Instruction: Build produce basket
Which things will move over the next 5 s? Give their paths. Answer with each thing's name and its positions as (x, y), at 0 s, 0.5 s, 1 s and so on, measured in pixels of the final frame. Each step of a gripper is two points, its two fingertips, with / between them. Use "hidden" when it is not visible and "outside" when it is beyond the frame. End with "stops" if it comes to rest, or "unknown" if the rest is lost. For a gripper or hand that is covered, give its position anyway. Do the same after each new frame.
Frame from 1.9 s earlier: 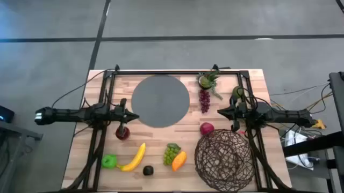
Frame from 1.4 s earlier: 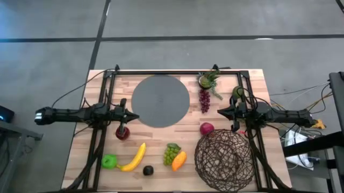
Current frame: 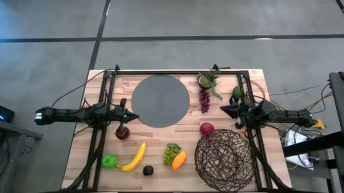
dark wire basket: (224, 160) (224, 160) (224, 160) (224, 160) (224, 160) (216, 162) (184, 144) (165, 110) (162, 99) (159, 92) (159, 93)
green grapes: (171, 154) (171, 154) (171, 154) (171, 154) (171, 154) (171, 154) (167, 153) (162, 146) stops
robot's right gripper: (218, 109)/(218, 109) (225, 89)/(225, 89) (211, 107)/(211, 107) (215, 126)/(214, 122) (215, 131)/(214, 127) (217, 131)/(217, 130) (194, 120)/(194, 119) (181, 84)/(181, 84) (174, 76)/(175, 76) (176, 70)/(176, 70) (174, 75)/(174, 75)

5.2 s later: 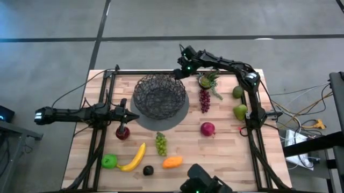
dark green avocado: (238, 92) (238, 92) (238, 92) (238, 92) (237, 92) (235, 89) (233, 85) (202, 81) (165, 85) (158, 87) (158, 88)
robot's right gripper: (176, 79)/(176, 78) (190, 72)/(193, 70) (217, 91)/(220, 90) (230, 91)/(239, 88) (229, 91)/(239, 89) (233, 95)/(241, 92) (234, 92)/(241, 89) (194, 78)/(199, 75) (162, 89)/(167, 85) (158, 88)/(165, 83) (163, 85)/(167, 76)

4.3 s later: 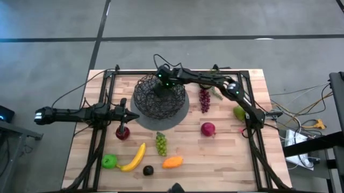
red apple: (123, 133) (123, 133) (123, 133) (123, 133) (123, 133) (123, 133) (123, 133) (123, 133) (124, 133) (129, 132) (135, 122)
robot's left gripper: (140, 117)/(140, 117) (140, 117)/(140, 117) (130, 98)/(130, 98) (135, 94)/(135, 94) (128, 118)/(128, 118) (122, 131)/(124, 131) (120, 128)/(123, 129) (120, 130)/(121, 130) (119, 130)/(121, 131) (125, 128)/(125, 128) (142, 103)/(142, 103)
robot's right gripper: (159, 87)/(165, 83) (159, 83)/(166, 76) (178, 93)/(181, 84) (188, 96)/(192, 89) (194, 98)/(198, 91) (197, 100)/(199, 93) (198, 97)/(200, 90) (194, 95)/(197, 87) (195, 94)/(198, 87) (202, 91)/(206, 84) (212, 82)/(217, 76)

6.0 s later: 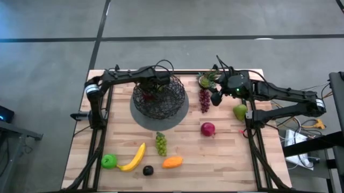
robot's left gripper: (145, 88)/(147, 90) (144, 80)/(148, 83) (162, 84)/(167, 87) stops
robot's right gripper: (207, 87)/(212, 81) (206, 99)/(211, 94) (196, 97)/(200, 91) (197, 98)/(196, 92) (198, 96)/(198, 95) (198, 91)/(198, 90) (197, 95)/(196, 92) (199, 93)/(196, 89) (199, 93)/(199, 92) (198, 88)/(198, 88) (198, 83)/(198, 83)

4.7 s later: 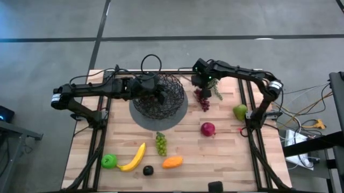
purple grapes: (202, 100) (202, 100) (202, 100) (203, 98) (202, 90) (196, 82) (173, 87) (171, 88) (168, 88) stops
robot's left gripper: (164, 86)/(168, 89) (164, 86)/(168, 89) (164, 86)/(168, 89) (164, 86)/(168, 88) (165, 85)/(169, 87) (163, 79)/(167, 82) (150, 73)/(153, 75) (152, 77)/(155, 80) (152, 79)/(156, 81) (152, 84)/(156, 87) (130, 128)/(134, 131)
robot's right gripper: (198, 85)/(198, 85) (196, 88)/(196, 87) (195, 95)/(194, 91) (196, 90)/(196, 90) (197, 83)/(197, 83) (187, 73)/(187, 73) (165, 79)/(165, 79) (158, 78)/(158, 78) (161, 71)/(162, 68) (176, 66)/(178, 61) (194, 76)/(195, 74)

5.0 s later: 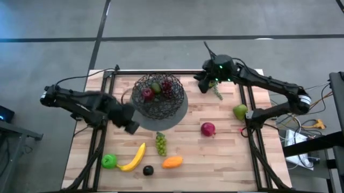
green apple: (109, 161) (109, 161) (109, 161) (108, 160) (106, 160) (105, 159) (105, 159) (109, 160) (123, 153) (142, 126) (150, 108)
robot's left gripper: (130, 128)/(134, 131) (108, 158)/(114, 160) (106, 162)/(112, 165) (104, 162)/(108, 164) (104, 161)/(107, 163) (101, 157)/(104, 159) (103, 158)/(104, 159) (106, 159)/(106, 159) (119, 153)/(119, 153) (145, 114)/(145, 114) (158, 95)/(158, 95)
robot's right gripper: (194, 76)/(195, 74) (195, 79)/(195, 77) (194, 75)/(195, 73) (194, 75)/(195, 73) (194, 75)/(195, 74) (194, 75)/(195, 74) (194, 75)/(195, 74) (194, 75)/(195, 74) (194, 75)/(195, 74) (195, 75)/(195, 74) (203, 77)/(204, 75)

